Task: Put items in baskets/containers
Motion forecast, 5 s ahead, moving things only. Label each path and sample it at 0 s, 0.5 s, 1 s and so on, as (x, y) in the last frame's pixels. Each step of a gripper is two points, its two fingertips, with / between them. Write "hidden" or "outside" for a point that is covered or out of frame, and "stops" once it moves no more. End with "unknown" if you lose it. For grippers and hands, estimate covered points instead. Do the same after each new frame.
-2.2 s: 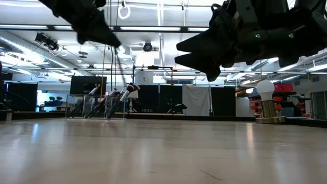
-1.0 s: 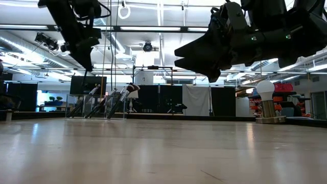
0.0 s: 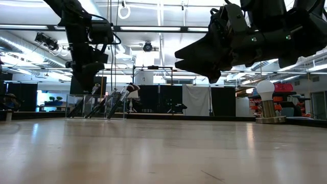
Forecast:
robot's left gripper: (87, 90)/(90, 91) (94, 67)/(98, 68) (97, 72)/(99, 71) (103, 70)/(104, 67) (103, 70)/(104, 67) (103, 69)/(105, 66) (103, 69)/(105, 67) (103, 69)/(105, 67) (107, 64)/(109, 61) (108, 55)/(110, 51) (108, 54)/(110, 50)
robot's right gripper: (175, 56)/(175, 65) (176, 59)/(175, 68) (197, 54)/(194, 65) (239, 35)/(234, 42) (257, 27)/(251, 35) (260, 34)/(253, 43) (257, 40)/(252, 47) (256, 43)/(256, 44) (255, 56)/(255, 56) (256, 48)/(256, 48) (262, 41)/(262, 42)

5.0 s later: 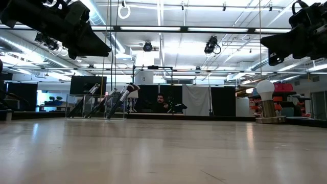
robot's left gripper: (108, 54)/(110, 50) (110, 51)/(111, 48) (103, 26)/(103, 26) (92, 36)/(92, 36) (80, 34)/(80, 34) (75, 38)/(75, 38) (76, 40)/(76, 40) (77, 39)/(76, 38) (79, 38)/(79, 38) stops

